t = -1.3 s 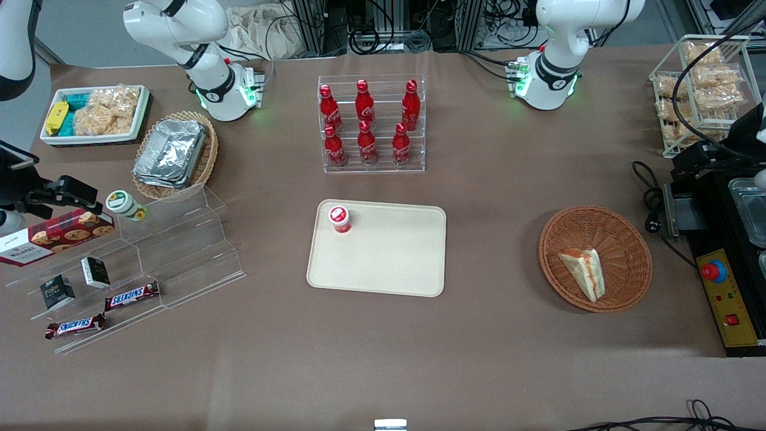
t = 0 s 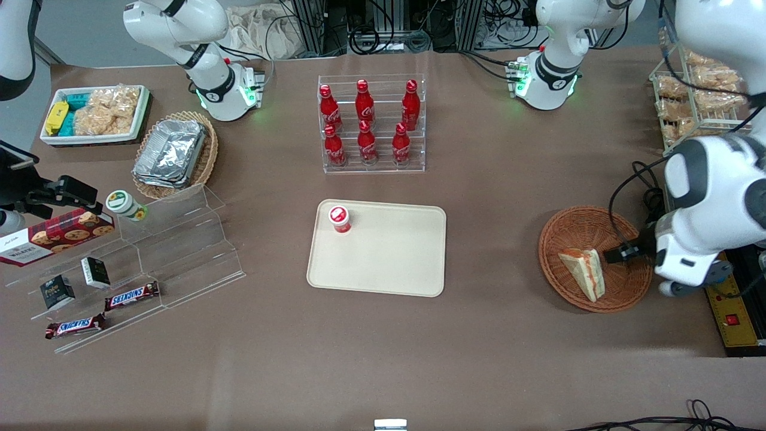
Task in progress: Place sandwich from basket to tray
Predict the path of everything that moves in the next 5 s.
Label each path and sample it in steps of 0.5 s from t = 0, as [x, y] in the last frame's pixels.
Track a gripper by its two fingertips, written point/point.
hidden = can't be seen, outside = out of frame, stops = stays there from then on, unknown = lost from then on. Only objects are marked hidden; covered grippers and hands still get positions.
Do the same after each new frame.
wrapped triangular sandwich: [584, 272] [584, 272] [591, 269] [602, 253] [584, 204] [489, 212] hidden hidden hidden hidden hidden
right gripper: [604, 253]/[607, 260] [585, 269]/[596, 266] [584, 272]/[599, 264] [595, 250]/[611, 243] [573, 188]/[593, 183] [475, 202]/[494, 200] [432, 245]/[448, 242] [418, 255]/[434, 252] [416, 257]/[431, 253] [471, 246]/[483, 246] [537, 232]/[545, 238]

